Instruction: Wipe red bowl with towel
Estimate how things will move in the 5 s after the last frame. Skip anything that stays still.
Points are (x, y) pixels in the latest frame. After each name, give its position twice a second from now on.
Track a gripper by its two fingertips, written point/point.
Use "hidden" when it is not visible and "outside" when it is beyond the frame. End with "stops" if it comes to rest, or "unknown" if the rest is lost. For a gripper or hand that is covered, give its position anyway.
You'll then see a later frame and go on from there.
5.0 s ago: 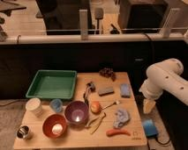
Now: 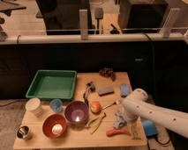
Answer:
light blue towel: (122, 118) (122, 118) (122, 119) (121, 120) (120, 121) (119, 122) (112, 122) (104, 122) (96, 122) (88, 122) (80, 123)
robot's right gripper: (131, 131)/(119, 112) (131, 132)/(118, 114) (131, 133)/(118, 115) (131, 133)/(118, 117) (123, 125)/(117, 120) (118, 121)/(117, 120) (119, 120)/(118, 119) (119, 115)/(118, 114) (107, 118)/(106, 117) (89, 120)/(88, 119) (81, 121)/(79, 120)

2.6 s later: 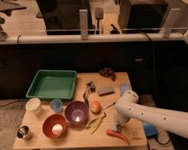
light blue towel: (119, 122) (111, 122) (103, 122) (95, 122) (86, 122) (79, 123) (73, 126) (67, 128) (61, 131) (55, 133) (53, 135)
robot's right gripper: (118, 121)/(117, 120) (119, 118)/(118, 118) (118, 115)/(117, 114) (104, 118)/(103, 117) (87, 120)/(84, 119) (78, 121)/(77, 120) (68, 123)/(66, 123) (60, 126)/(59, 125) (56, 129)/(55, 128) (53, 130)/(52, 130) (52, 132)/(51, 132)

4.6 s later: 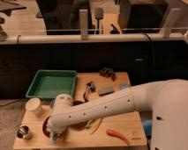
light blue towel: (54, 134) (53, 135) (51, 136) (54, 131) (55, 128) (53, 128) (51, 130) (54, 130) (59, 131) (55, 127) (48, 129)
robot's right gripper: (53, 131)/(52, 130) (52, 132)/(50, 132) (51, 134)/(48, 133) (54, 128)/(53, 127) (56, 124)/(55, 124) (52, 123)/(50, 123) (49, 128)/(48, 127) (53, 131)/(52, 131) (60, 128)/(59, 128) (56, 124)/(54, 123) (46, 127)/(44, 127)

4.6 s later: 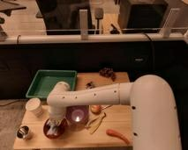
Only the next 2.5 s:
light blue towel: (53, 127) (47, 130) (50, 134) (49, 132) (48, 129) (47, 128)
red bowl: (56, 127) (53, 126) (50, 129) stops
robot's right gripper: (54, 124)/(52, 123) (45, 128)/(43, 128) (48, 135)/(46, 134) (54, 130)/(53, 129) (52, 123)/(51, 122) (45, 125)/(44, 125)

